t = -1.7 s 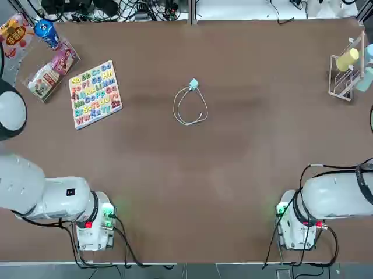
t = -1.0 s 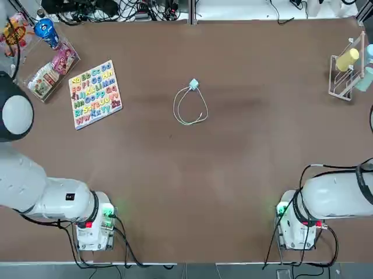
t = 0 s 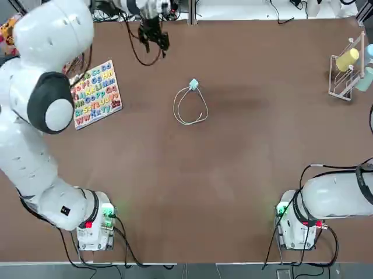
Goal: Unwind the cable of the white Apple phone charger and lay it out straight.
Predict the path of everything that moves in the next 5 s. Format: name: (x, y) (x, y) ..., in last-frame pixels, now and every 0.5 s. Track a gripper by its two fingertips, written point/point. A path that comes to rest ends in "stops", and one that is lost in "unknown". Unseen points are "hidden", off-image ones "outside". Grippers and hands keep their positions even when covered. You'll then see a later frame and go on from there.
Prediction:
white phone charger with cable: (191, 104) (191, 104) (191, 104) (191, 104) (191, 104) (190, 104) (189, 103) (188, 102) (182, 102) (176, 105) (175, 111)
left gripper: (148, 52)/(164, 57) (159, 75)/(172, 79) (170, 97)/(180, 101) (170, 98)/(180, 101) (171, 99)/(179, 102) (171, 99)/(178, 101) (171, 98)/(176, 99) (171, 96)/(174, 97) (164, 92)/(165, 93) (157, 96)/(159, 97) (156, 108)/(158, 108)
right gripper: outside outside outside outside (284, 8)/(307, 15) (280, 11)/(302, 18) (271, 16)/(292, 24) (263, 21)/(283, 31) (259, 23)/(278, 33) (255, 24)/(274, 35) (253, 24)/(271, 35)

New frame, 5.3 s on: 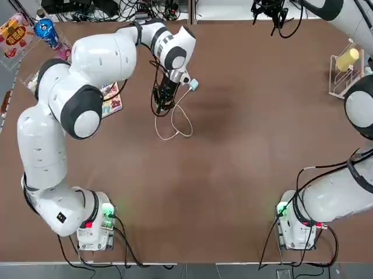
white phone charger with cable: (176, 115) (173, 104) (174, 101) (171, 99) (166, 104) (167, 115) (177, 121) (183, 126) (188, 131) stops
left gripper: (157, 113)/(159, 113) (152, 94)/(154, 94) (154, 89)/(156, 89) (149, 86)/(151, 87) (142, 93)/(144, 93) (142, 103)/(145, 103) (160, 119)/(162, 120) (171, 133)/(173, 134) (177, 143)/(180, 144) stops
right gripper: (253, 24)/(271, 35) (251, 25)/(270, 36) (249, 26)/(267, 38) (249, 27)/(266, 38) (248, 26)/(265, 38) (243, 29)/(259, 41) (232, 39)/(246, 51) (221, 48)/(235, 59) (210, 58)/(223, 68) (199, 70)/(212, 79) (192, 79)/(204, 87)

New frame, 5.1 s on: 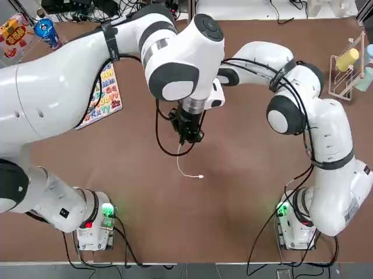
white phone charger with cable: (190, 131) (190, 131) (190, 131) (190, 131) (190, 129) (192, 117) (196, 103) (195, 98) (195, 103) (196, 108) (196, 111)
left gripper: (180, 144)/(182, 144) (180, 143)/(182, 144) (180, 142)/(182, 143) (180, 142)/(182, 142) (179, 138)/(181, 139) (178, 126)/(180, 127) (177, 111)/(179, 112) (177, 105)/(179, 105) (179, 112)/(182, 113) (181, 122)/(183, 123) (182, 128)/(184, 128)
right gripper: (191, 80)/(203, 88) (189, 83)/(200, 89) (189, 83)/(199, 89) (190, 83)/(198, 87) (191, 81)/(199, 85) (199, 71)/(207, 75) (210, 57)/(217, 60) (208, 55)/(216, 57) (206, 58)/(214, 59) stops

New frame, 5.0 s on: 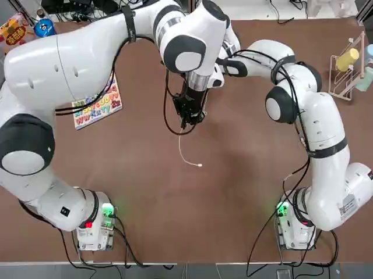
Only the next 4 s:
white phone charger with cable: (196, 111) (197, 116) (197, 121) stops
left gripper: (182, 128)/(184, 128) (183, 133)/(186, 134) (180, 129)/(191, 135) (166, 106)/(188, 116) (142, 64)/(168, 69) (112, 33)/(143, 35) (82, 21)/(115, 23) outside outside
right gripper: (205, 58)/(215, 59) (204, 48)/(221, 54) (210, 35)/(228, 44) (222, 29)/(239, 37) (241, 23)/(259, 27) (253, 20)/(270, 21) outside outside outside

